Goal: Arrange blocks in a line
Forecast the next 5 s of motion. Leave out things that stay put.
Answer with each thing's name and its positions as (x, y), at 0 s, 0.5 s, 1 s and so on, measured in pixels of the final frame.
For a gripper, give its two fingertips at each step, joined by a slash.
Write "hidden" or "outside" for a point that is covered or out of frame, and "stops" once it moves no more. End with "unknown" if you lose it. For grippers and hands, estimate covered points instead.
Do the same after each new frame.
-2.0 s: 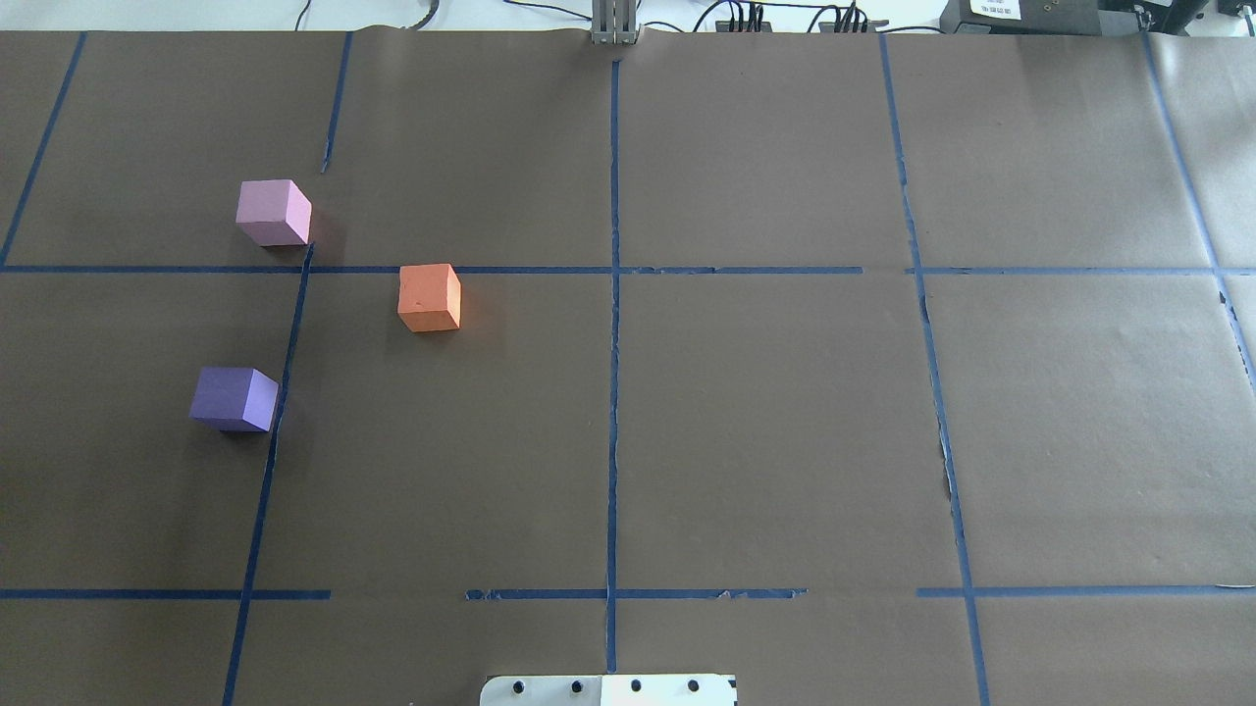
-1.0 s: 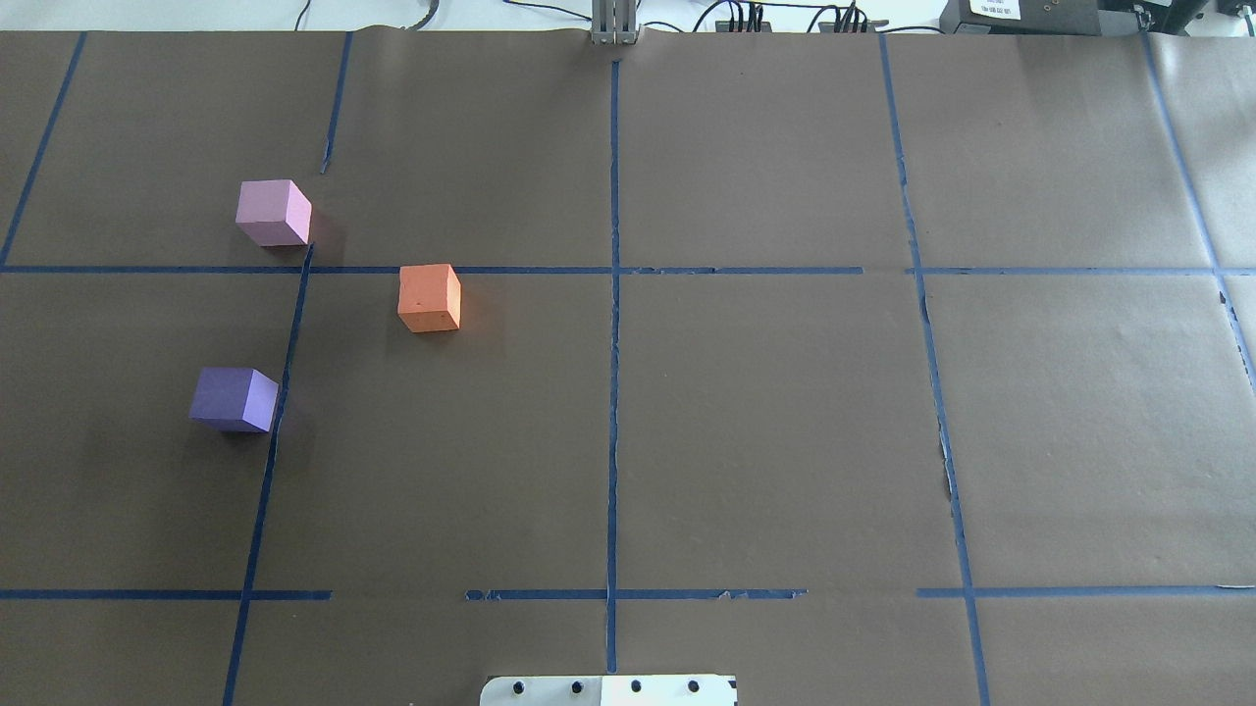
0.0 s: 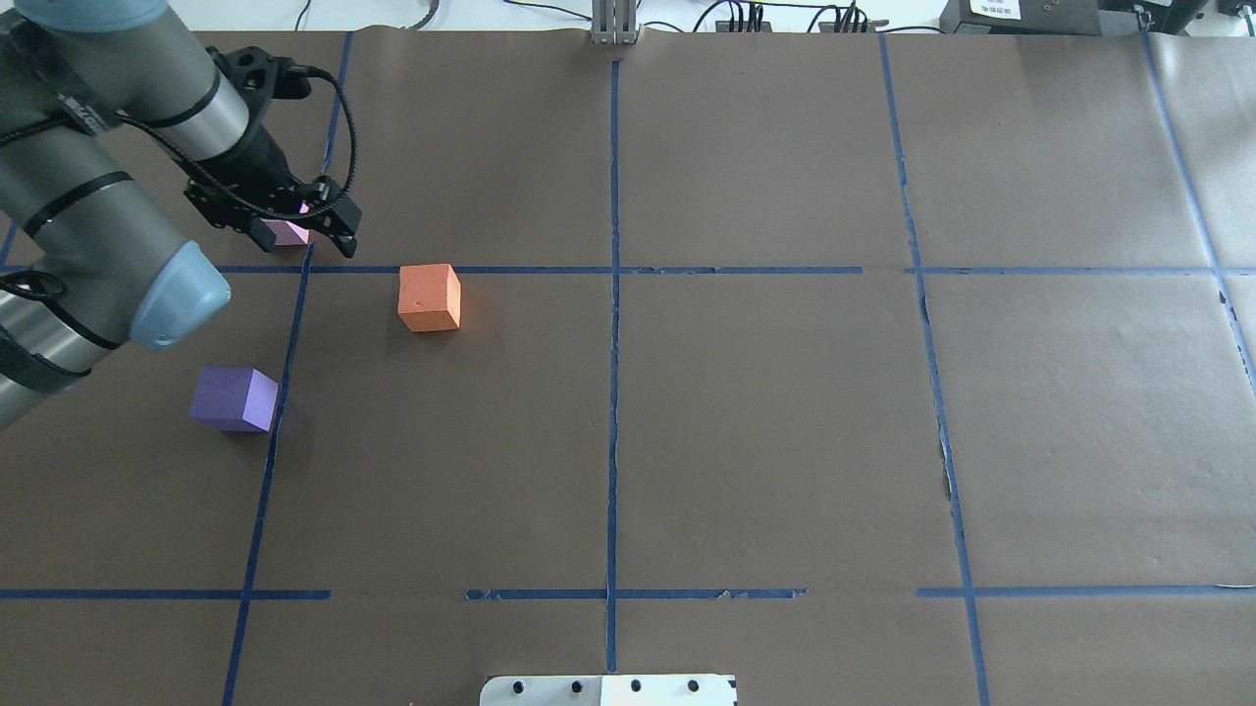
orange block: (430, 298) (430, 298) (430, 298) (430, 298) (430, 298) (435, 300) (424, 268) (296, 229) (213, 272) (232, 284) (257, 293)
robot's left gripper: (273, 247)/(347, 254) (357, 282)/(431, 284) (372, 281)/(445, 279) (385, 288)/(456, 281) (392, 297)/(460, 291) (410, 313)/(469, 308) (418, 276)/(459, 272) (278, 244)/(323, 244) (191, 288)/(235, 291) (224, 294)/(265, 297) (245, 305)/(285, 308)

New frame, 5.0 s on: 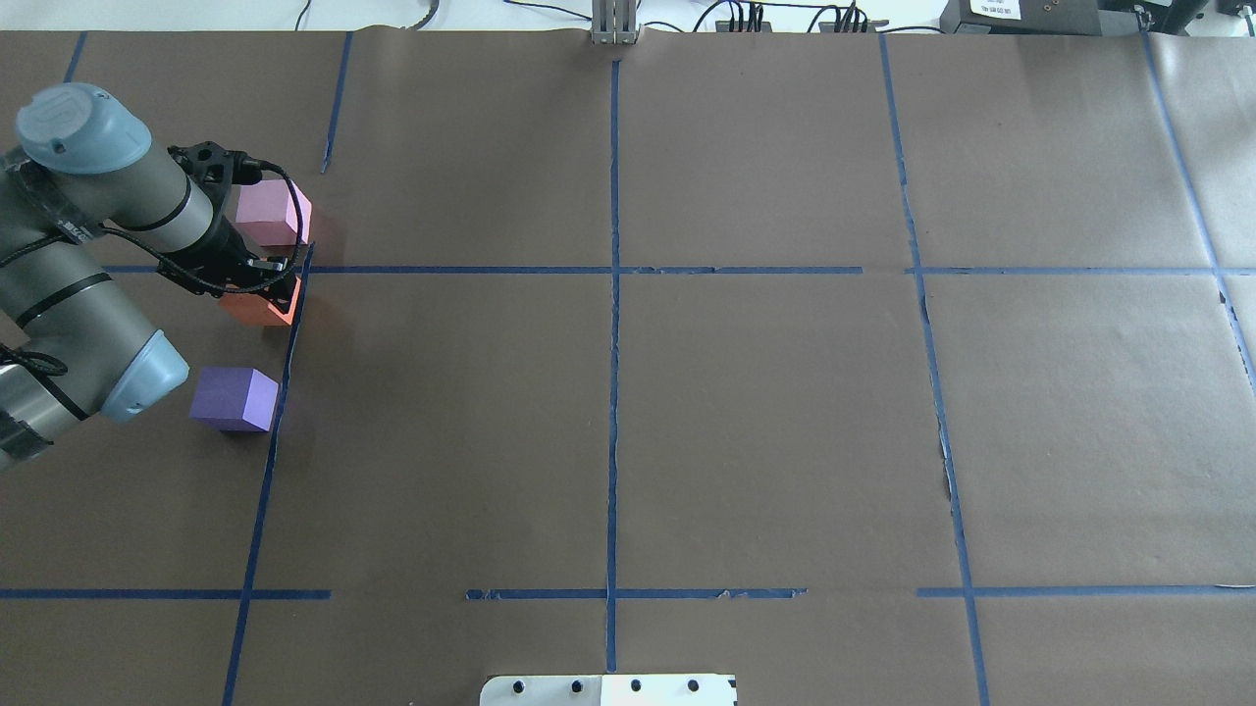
robot's left gripper: (245, 306)/(285, 309) (239, 311)/(279, 314) (239, 316)/(278, 319) (236, 319)/(280, 322) (219, 315)/(287, 320) (217, 312)/(285, 317) (190, 255)/(262, 256) (101, 186)/(184, 183) outside/(2, 170) outside outside

